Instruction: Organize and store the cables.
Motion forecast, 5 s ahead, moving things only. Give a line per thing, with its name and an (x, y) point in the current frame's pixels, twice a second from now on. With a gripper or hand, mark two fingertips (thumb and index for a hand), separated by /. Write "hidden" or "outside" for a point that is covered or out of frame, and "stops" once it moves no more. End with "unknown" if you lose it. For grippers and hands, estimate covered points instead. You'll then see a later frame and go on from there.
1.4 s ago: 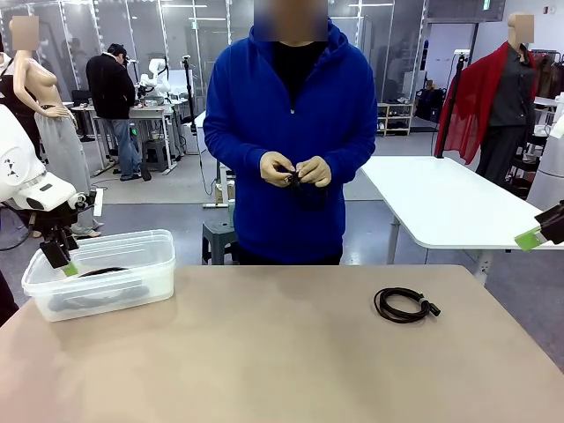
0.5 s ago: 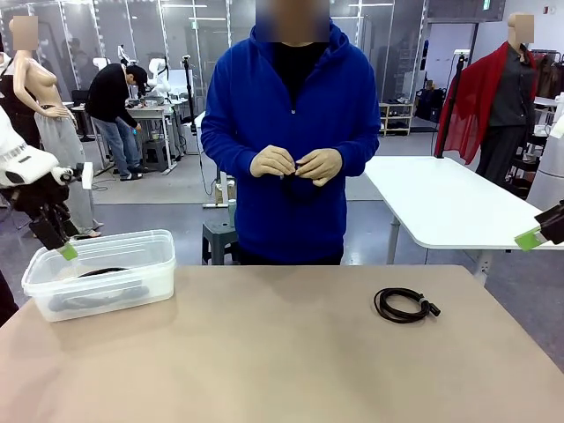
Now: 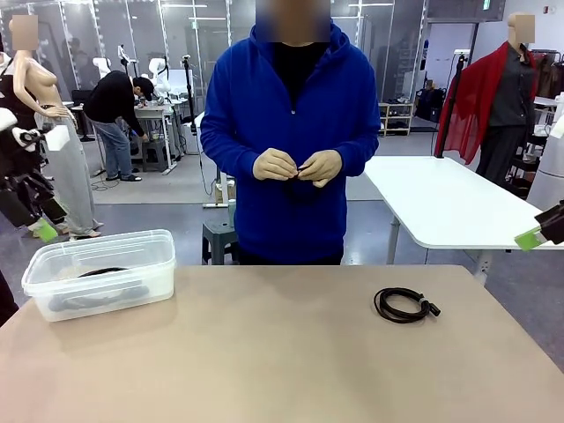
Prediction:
large coiled black cable: (301, 185) (301, 183) (300, 182) (300, 180) (301, 179) (303, 179) (309, 189) (332, 206) (303, 243) (286, 312) (279, 341)
hand on the left: (291, 168)/(296, 167) (291, 167)/(296, 164) (291, 165)/(296, 162) (292, 163)/(296, 159) (294, 157)/(299, 159) (303, 159)/(303, 168) (303, 185)/(302, 196) (323, 197)/(320, 217) (297, 235)/(284, 246) (286, 295)/(272, 303) (280, 304)/(274, 317)
hand on the right: (303, 171)/(298, 168) (302, 169)/(297, 166) (301, 166)/(297, 163) (300, 164)/(296, 160) (304, 160)/(299, 157) (308, 163)/(305, 164) (314, 185)/(318, 197) (339, 195)/(337, 212) (332, 227)/(323, 246) (351, 237)/(350, 245) (352, 240)/(357, 242)
robot's left gripper: (50, 239)/(63, 217) (34, 250)/(50, 225) (1, 254)/(17, 227) outside outside stops

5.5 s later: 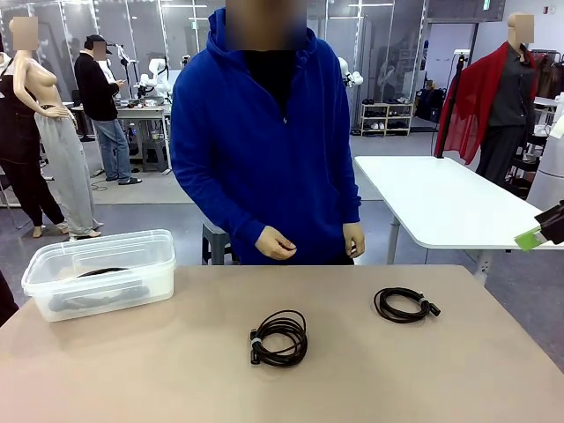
hand on the left: (293, 247)/(293, 253) (219, 266)/(214, 275) (263, 261)/(258, 266) (264, 256)/(260, 261) (264, 256)/(260, 261) (241, 256)/(237, 261) (224, 258)/(220, 263) (227, 260)/(222, 265) (231, 260)/(226, 265) (233, 259)/(229, 265) (235, 259)/(231, 264)
hand on the right: (349, 252)/(353, 256) (355, 259)/(358, 263) (356, 262)/(361, 267) (365, 263)/(370, 269) (364, 262)/(368, 266) (335, 260)/(339, 264) (319, 260)/(323, 263) (320, 261)/(325, 264) (323, 261)/(328, 265) (325, 261)/(330, 265) (328, 262)/(333, 265)
robot's left gripper: outside outside (22, 245)/(36, 219) (29, 243)/(43, 217) (79, 259)/(95, 232) (140, 274)/(153, 247) (181, 276)/(189, 253) (209, 286)/(211, 264) (213, 287)/(215, 265) (214, 287)/(215, 266) (231, 291)/(220, 273)

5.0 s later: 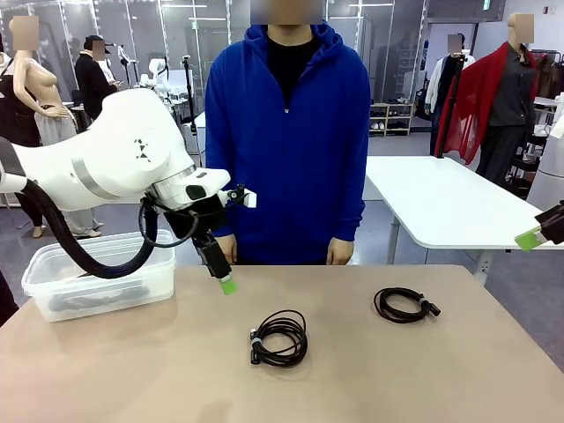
robot's left gripper: (231, 291)/(220, 273) (254, 297)/(229, 285) (258, 297)/(231, 284) (260, 299)/(231, 285) (260, 303)/(226, 292) (265, 309)/(228, 301) (270, 315)/(231, 308) (271, 329)/(231, 324) (276, 336)/(237, 332) (276, 344)/(237, 340) (273, 349)/(242, 346)

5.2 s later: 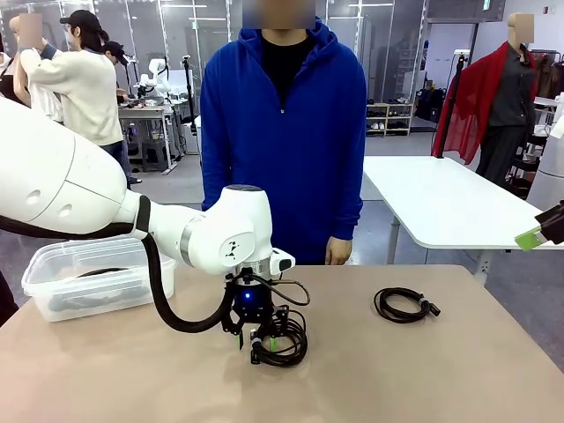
large coiled black cable: (279, 341) (278, 346) (280, 347) (275, 329) (263, 300) (256, 299) (256, 297) (231, 283) (192, 263) (152, 245) (112, 233)
robot's left gripper: (270, 351)/(246, 349) (260, 355)/(256, 354) (262, 353)/(255, 352) (258, 329)/(252, 328) (241, 298)/(234, 297) (236, 298)/(229, 297) (237, 297)/(230, 296) (214, 275)/(208, 273) (171, 262)/(165, 261) (130, 247)/(124, 247) (89, 236)/(82, 236)

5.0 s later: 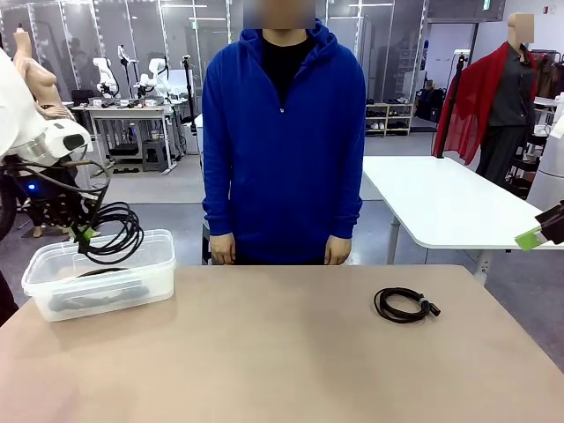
large coiled black cable: (112, 233) (105, 231) (100, 233) (82, 232) (79, 229) (93, 238) (96, 246) (99, 254) (101, 261) (101, 264) (101, 265)
robot's left gripper: (89, 236)/(82, 236) (79, 234)/(72, 234) (79, 235)/(73, 235) (57, 231)/(50, 230) (59, 226)/(54, 225) (73, 238)/(68, 237) (78, 251)/(73, 251) (84, 261)/(78, 261) (88, 259)/(72, 259) (91, 255)/(64, 256) (91, 250)/(56, 251)

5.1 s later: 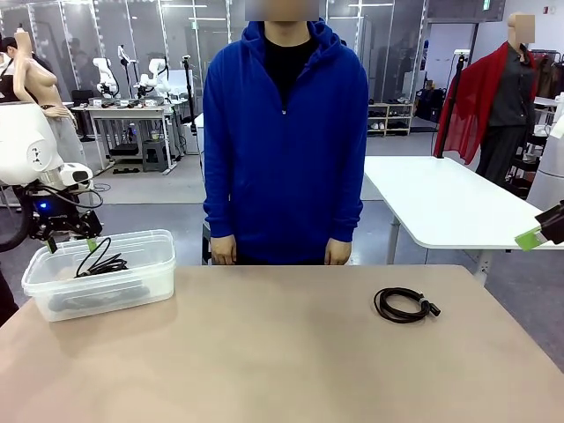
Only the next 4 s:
robot's left gripper: (91, 250)/(55, 251) (91, 250)/(55, 251) (91, 250)/(55, 251) (91, 250)/(56, 251) (81, 240)/(49, 236) (47, 236)/(29, 221) (12, 241)/outside outside outside

